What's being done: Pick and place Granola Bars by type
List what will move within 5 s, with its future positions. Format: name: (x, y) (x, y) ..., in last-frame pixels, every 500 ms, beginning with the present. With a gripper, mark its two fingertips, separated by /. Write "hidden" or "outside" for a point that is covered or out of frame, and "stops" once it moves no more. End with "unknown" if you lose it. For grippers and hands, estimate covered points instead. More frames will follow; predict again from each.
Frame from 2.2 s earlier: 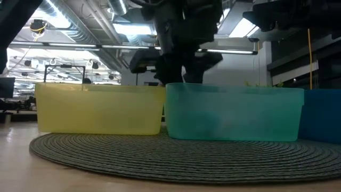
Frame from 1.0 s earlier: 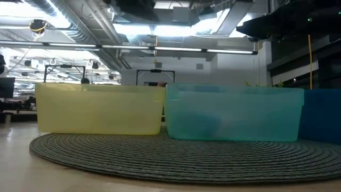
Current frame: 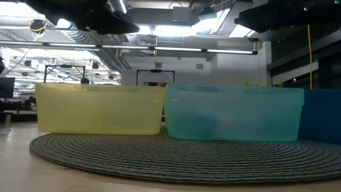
robot's left gripper: (140, 30)/(137, 30) (130, 16)/(127, 16) (126, 9)/(122, 9) (124, 7)/(119, 7) (123, 12)/(118, 12) (123, 13)/(117, 13) (123, 13)/(117, 13) (122, 13)/(117, 13) (122, 14)/(117, 14) (122, 15)/(117, 14) (122, 17)/(116, 16)
robot's right gripper: (240, 14)/(235, 21) (226, 32)/(229, 36) (207, 67)/(209, 68) (206, 97)/(208, 96) (207, 109)/(210, 107) (207, 123)/(210, 120) (207, 122)/(208, 121) (207, 122)/(208, 121) (207, 108)/(207, 108) (202, 66)/(201, 67) (220, 45)/(219, 46)

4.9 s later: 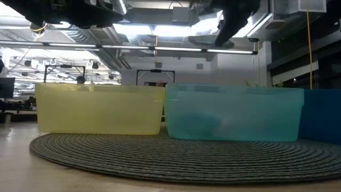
light blue granola bar: (211, 42) (212, 40) (201, 18) (190, 10) (185, 7) (181, 8) (177, 10) (176, 11) (161, 24) (145, 38) (131, 53)
robot's left gripper: (122, 17)/(116, 16) (122, 16)/(117, 15) (128, 10)/(122, 10) outside outside outside outside outside outside (159, 6)/(158, 6) (134, 25)/(132, 25)
robot's right gripper: (217, 45)/(216, 46) (217, 43)/(216, 45) (207, 23)/(205, 25) (191, 14)/(189, 15) (181, 5)/(179, 7) (176, 6)/(174, 7) (175, 9)/(173, 10) (175, 10)/(173, 11) (179, 16)/(175, 18) (217, 8)/(210, 16) (227, 48)/(225, 49)

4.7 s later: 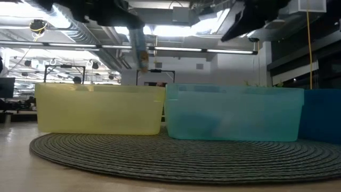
light blue granola bar: (139, 44) (126, 60) (113, 76) hidden hidden hidden hidden hidden hidden hidden hidden
robot's left gripper: (145, 22)/(144, 22) (129, 25)/(128, 24) (126, 69)/(125, 69) (124, 96)/(122, 98) (130, 83)/(123, 88) (139, 63)/(137, 70) (147, 52)/(149, 59) (146, 56)/(150, 62) stops
robot's right gripper: (225, 37)/(222, 39) (226, 47)/(224, 48) (226, 47)/(224, 48) (226, 46)/(223, 47) (225, 46)/(223, 47) (223, 50)/(223, 50) (218, 55)/(225, 57) (214, 86)/(222, 86) (217, 104)/(229, 106) (219, 119)/(233, 120) (220, 122)/(230, 124)

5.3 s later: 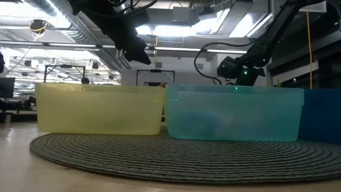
white patterned granola bar: hidden hidden hidden hidden (210, 79) (210, 72) (212, 68) (213, 64) (207, 55) (202, 50) (198, 42)
robot's left gripper: (145, 57)/(149, 63) (145, 57)/(149, 63) (147, 58)/(151, 63) (147, 58)/(151, 63) (147, 58)/(151, 63) (147, 58)/(151, 63) (147, 58)/(151, 63) (147, 58)/(151, 63) (153, 56)/(156, 60) (178, 27)/(178, 29) (178, 27)/(178, 29)
robot's right gripper: (222, 123)/(226, 123) (220, 120)/(223, 121) (215, 108)/(217, 108) (209, 89)/(211, 90) (203, 75)/(204, 76) (206, 75)/(206, 73) (212, 67)/(211, 65) (211, 67)/(211, 64) (206, 63)/(205, 61) (198, 53)/(197, 50) (193, 44)/(192, 43)

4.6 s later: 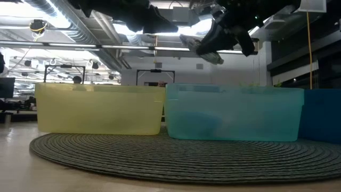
white patterned granola bar: (201, 50) (197, 40) (193, 34) (191, 33) (185, 40) (171, 57) (155, 72) (147, 83) (140, 93) (132, 103) (124, 115)
robot's left gripper: (178, 28)/(178, 30) (178, 24)/(179, 27) (179, 22)/(180, 24) (179, 22)/(180, 23) (179, 23)/(179, 23) (166, 43)/(166, 44) (151, 55)/(150, 55) (145, 56)/(145, 56) (137, 78)/(136, 78) (128, 89)/(126, 90) (126, 88)/(121, 92)
robot's right gripper: (198, 52)/(197, 50) (191, 42)/(190, 40) (188, 35)/(187, 33) (187, 35)/(186, 33) (187, 37)/(187, 34) (205, 22)/(205, 17) (213, 28)/(212, 24) stops

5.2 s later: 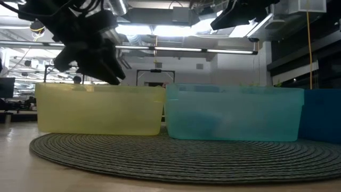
robot's left gripper: (125, 80)/(120, 86) (116, 47)/(110, 49) outside (83, 14)/(83, 13) (87, 36)/(86, 36) (91, 44)/(90, 44) (88, 44)/(87, 44) stops
robot's right gripper: (213, 28)/(212, 26) (213, 28)/(212, 26) (212, 25)/(210, 24) (212, 26)/(211, 25) (216, 38)/(214, 36) (216, 38)/(214, 37) (210, 26)/(209, 27) (236, 26)/(234, 29) (282, 11)/(271, 17) (285, 33)/(270, 37) (283, 42)/(272, 42)

